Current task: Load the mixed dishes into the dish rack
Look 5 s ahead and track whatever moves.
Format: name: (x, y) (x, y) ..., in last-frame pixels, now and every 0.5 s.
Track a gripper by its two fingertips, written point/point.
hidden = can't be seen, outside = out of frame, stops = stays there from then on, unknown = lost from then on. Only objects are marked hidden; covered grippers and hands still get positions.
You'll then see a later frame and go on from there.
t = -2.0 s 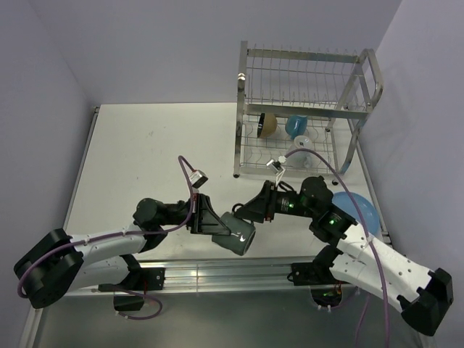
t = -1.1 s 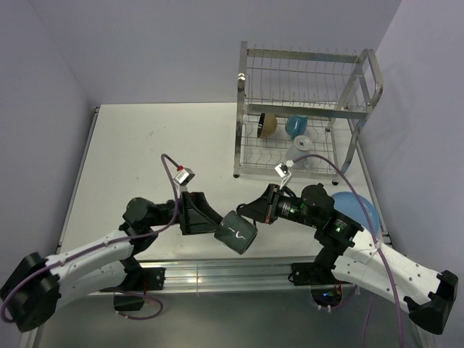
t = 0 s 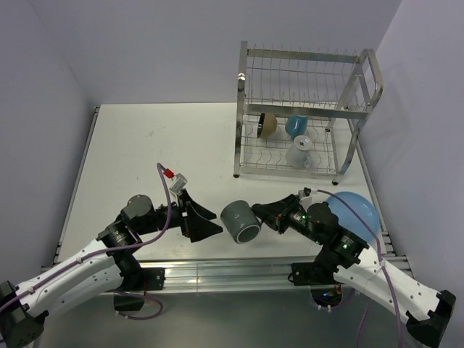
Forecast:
dark gray mug: (241, 222) (249, 213) (256, 206) (267, 173) (261, 164) (259, 156) (261, 146) (261, 146) (260, 148) stops
robot's left gripper: (216, 216)/(222, 228) (219, 214)/(224, 228) (217, 205)/(225, 220) (210, 196)/(223, 204) (203, 166)/(225, 167) (196, 146)/(221, 146) (198, 143)/(225, 145) (194, 147)/(222, 150) (199, 149)/(227, 153) (197, 147)/(225, 150) (198, 147)/(225, 150)
robot's right gripper: (253, 207)/(253, 210) (262, 203)/(261, 206) (272, 199)/(271, 202) (286, 177)/(285, 181) (276, 156)/(275, 159) (273, 165)/(273, 169) (275, 148)/(275, 151) (276, 148)/(275, 151) (274, 150)/(273, 153) stops

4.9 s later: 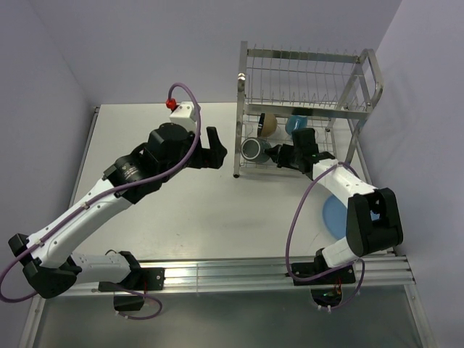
blue plate: (351, 218) (351, 218) (351, 218) (351, 218) (351, 218) (351, 218) (351, 218) (339, 218) (305, 224) stops
robot's left gripper: (198, 147)/(225, 150) (195, 146)/(222, 147) (194, 145)/(221, 147) (195, 149)/(222, 151) (206, 157)/(230, 160) (229, 176)/(250, 180) (217, 183)/(237, 189) (202, 185)/(223, 190) (205, 194)/(226, 198) (222, 202)/(240, 204) (225, 209)/(244, 210)
robot's right gripper: (271, 151)/(270, 154) (271, 152)/(270, 155) (273, 142)/(267, 161) (275, 142)/(268, 163) (284, 138)/(281, 161) (318, 180)/(327, 196) (342, 221)/(342, 221) (323, 227)/(323, 227) (271, 214)/(271, 214) (284, 198)/(284, 198) (294, 222)/(294, 222)

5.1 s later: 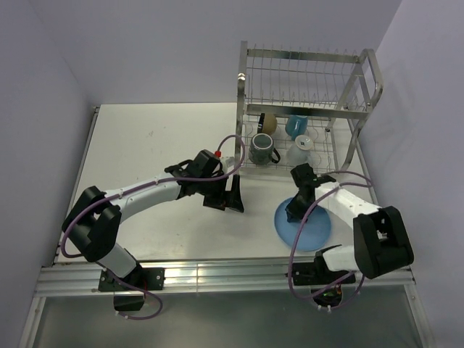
blue plate: (303, 224) (279, 220) (279, 220) (281, 221) (278, 224) (259, 227) (254, 222) (249, 205) (262, 150) (323, 36) (350, 38)
robot's left gripper: (224, 209)/(243, 210) (223, 211)/(241, 212) (230, 217)/(248, 219) (246, 214)/(261, 214) (256, 218)/(256, 218) (234, 211)/(234, 211) (227, 208)/(227, 208) (223, 197)/(224, 197) (194, 151)/(218, 156) (160, 137)/(188, 137) (168, 152)/(196, 153)
robot's right gripper: (289, 220)/(289, 220) (256, 222)/(256, 222) (293, 189)/(300, 196) (298, 198)/(307, 206) (297, 199)/(307, 207) (282, 204)/(296, 209) (279, 211)/(281, 212) (265, 213)/(267, 213) (275, 152)/(278, 152) (337, 51)/(342, 53) (362, 57)/(367, 59)

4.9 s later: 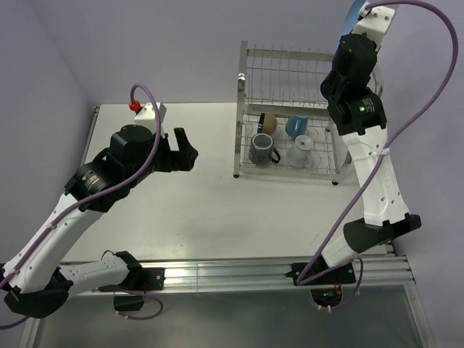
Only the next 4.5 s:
blue plate: (351, 35) (344, 60) (340, 66) stops
robot's left gripper: (168, 151)/(196, 152) (169, 158)/(197, 160) (167, 157)/(195, 158) (171, 158)/(198, 160) (180, 162)/(207, 163) (190, 169)/(215, 169) (198, 183)/(222, 182) (196, 192)/(219, 191) (191, 195)/(210, 194) (197, 215)/(206, 215)
robot's right gripper: (362, 53)/(367, 55) (356, 72)/(361, 73) (348, 78)/(354, 80) (338, 78)/(363, 84) (290, 133)/(318, 138) (275, 181)/(299, 186) (258, 183)/(282, 188) (251, 201)/(274, 206) (256, 199)/(274, 204) (255, 208)/(268, 205)

